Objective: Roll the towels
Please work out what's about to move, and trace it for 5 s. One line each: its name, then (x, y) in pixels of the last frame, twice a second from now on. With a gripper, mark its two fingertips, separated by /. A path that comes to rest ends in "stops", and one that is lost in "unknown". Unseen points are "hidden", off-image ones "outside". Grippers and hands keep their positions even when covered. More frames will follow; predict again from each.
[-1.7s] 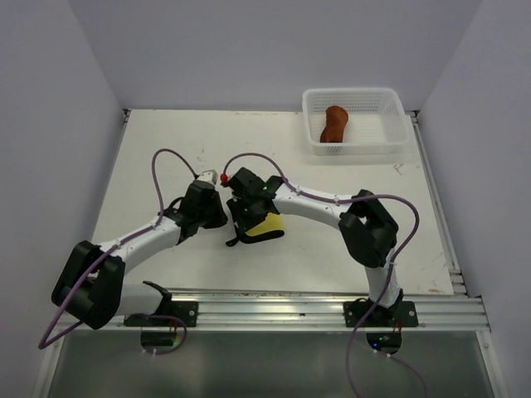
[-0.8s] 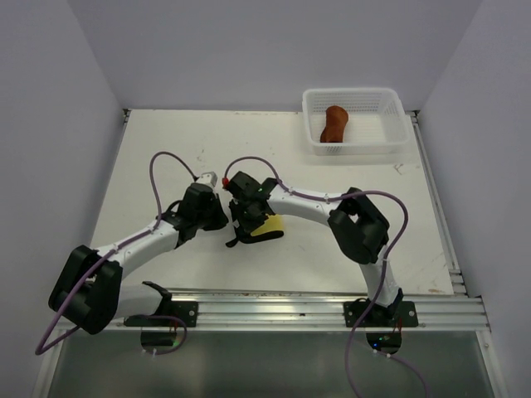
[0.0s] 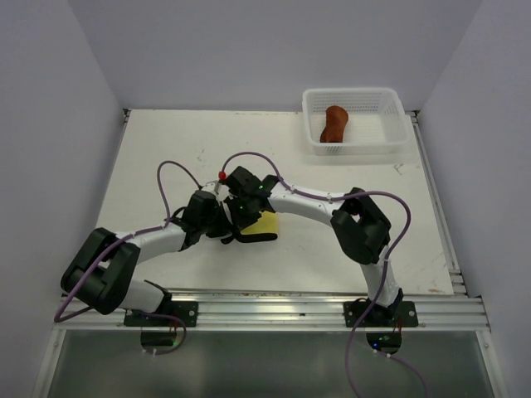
yellow towel with black trim: (255, 221) (255, 220) (256, 219) (257, 218) (257, 218) (255, 217) (249, 213) stops
robot's left gripper: (233, 228)/(233, 228) (232, 228)/(232, 228) (228, 224)/(228, 224) (240, 194)/(240, 194) (248, 199)/(248, 199) (241, 206)/(241, 206) (236, 203)/(236, 203) (235, 196)/(235, 196) (228, 201)/(228, 201) stops
robot's right gripper: (237, 230)/(238, 230) (236, 235)/(241, 232) (237, 224)/(249, 220) (265, 195)/(267, 195) (261, 199)/(264, 199) (256, 197)/(258, 196) (257, 200)/(259, 200) (256, 198)/(259, 197) (254, 185)/(258, 185) (258, 186)/(261, 186) (260, 192)/(267, 191)

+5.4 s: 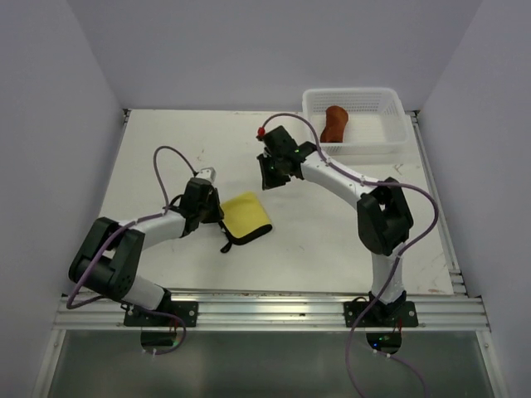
yellow towel with black trim: (245, 218) (241, 221) (241, 221) (241, 221) (241, 221) (241, 222) (241, 222) (241, 223) (241, 225) (239, 230) (238, 233)
robot's left gripper: (223, 213)/(223, 213) (221, 220)/(221, 220) (219, 220)/(219, 220) (224, 207)/(224, 207) (230, 202)/(230, 202) (236, 202)/(236, 202) (244, 189)/(250, 188) (243, 197)/(251, 197) (242, 193)/(250, 192) (246, 198)/(255, 198) (246, 209)/(256, 209)
robot's right gripper: (264, 189)/(265, 189) (263, 232)/(264, 232) (264, 234)/(265, 233) (253, 215)/(255, 214) (267, 229)/(268, 228) (269, 229)/(270, 228) (272, 216)/(278, 215) (267, 220)/(274, 219) (267, 223)/(269, 223) (265, 241)/(265, 241) (265, 239)/(265, 239)

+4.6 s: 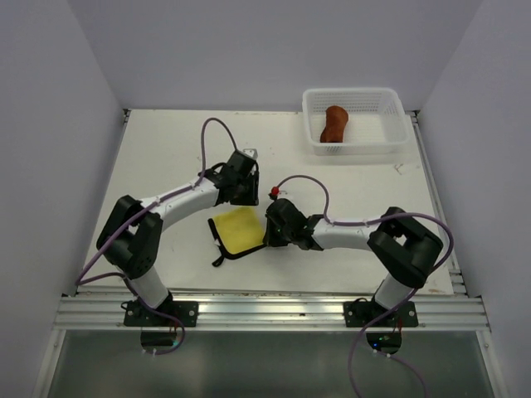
robot's left gripper: (248, 202)/(257, 202) (246, 208)/(257, 208) (244, 213)/(255, 213) (246, 210)/(257, 210) (249, 210)/(256, 210) (252, 211)/(256, 211) (258, 210)/(258, 210) (262, 206)/(262, 206) (263, 209)/(263, 209) (260, 213)/(260, 213) (257, 210)/(258, 210)
robot's right gripper: (265, 240)/(265, 240) (265, 239)/(265, 239) (264, 239)/(264, 239) (263, 239)/(263, 239) (263, 241)/(263, 241) (261, 244)/(261, 244) (271, 240)/(271, 240) (271, 238)/(271, 238) (271, 243)/(271, 243) (268, 247)/(269, 246) (271, 232)/(277, 227)

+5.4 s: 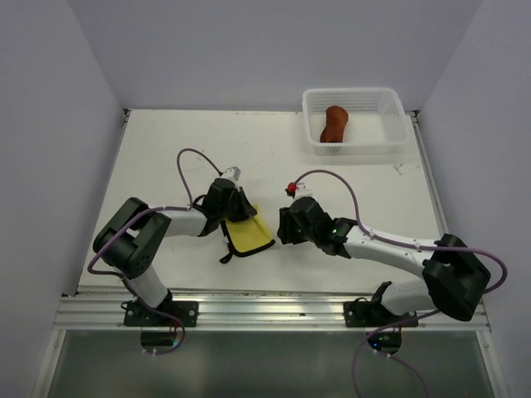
robot's left gripper: (255, 211)/(255, 211) (255, 211)/(255, 211) (253, 211)/(253, 211) (252, 212)/(252, 212) (251, 212)/(251, 212) (250, 212)/(250, 212) (250, 212)/(250, 212) (247, 211)/(247, 211) (245, 210)/(248, 209) (241, 187)/(247, 185) (258, 200)/(265, 198)
robot's right gripper: (278, 234)/(288, 231) (274, 236)/(282, 237) (269, 237)/(276, 239) (265, 237)/(273, 239) (263, 237)/(270, 240) (258, 240)/(264, 242) (258, 243)/(260, 243) (264, 240)/(265, 240) (265, 241)/(266, 241) (269, 243)/(270, 243) (273, 242)/(273, 241)

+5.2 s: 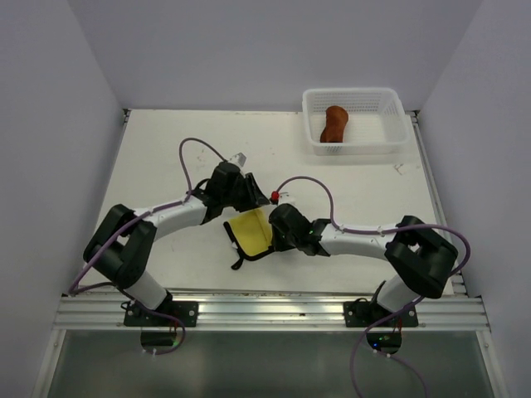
yellow towel with black trim: (250, 234) (250, 234) (250, 234) (250, 235) (249, 236) (247, 237) (247, 238) (248, 241) (253, 238) (257, 237) (260, 239)
robot's left gripper: (261, 204)/(268, 201) (263, 206)/(270, 204) (265, 210)/(273, 208) (258, 216)/(267, 214) (256, 217)/(265, 216) (251, 219)/(260, 219) (254, 220)/(254, 220) (256, 221)/(256, 221) (263, 214)/(263, 214) (268, 217)/(268, 217) (268, 220)/(268, 220)
robot's right gripper: (273, 242)/(274, 242) (273, 243)/(274, 243) (273, 244)/(274, 244) (273, 244)/(273, 244) (272, 244)/(273, 244) (269, 245)/(270, 245) (269, 244)/(269, 244) (271, 248)/(271, 248) (271, 245)/(271, 245) (276, 249)/(276, 249) (276, 253)/(276, 253)

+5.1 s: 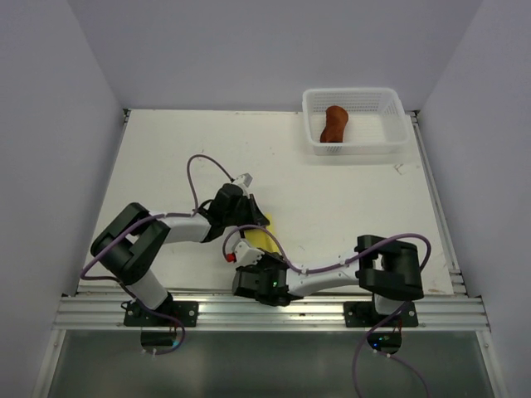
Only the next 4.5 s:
robot's left gripper: (267, 220)/(267, 220) (263, 225)/(263, 225) (259, 226)/(259, 226) (256, 227)/(256, 227) (256, 228)/(256, 228) (254, 222)/(254, 222) stops
robot's right gripper: (275, 254)/(275, 254) (270, 261)/(270, 261) (265, 263)/(265, 262) (263, 264)/(263, 264) (262, 264)/(262, 263) (260, 276)/(263, 271) (261, 273)/(264, 268) (265, 247)/(272, 244) (262, 248)/(272, 246) (256, 249)/(267, 247)

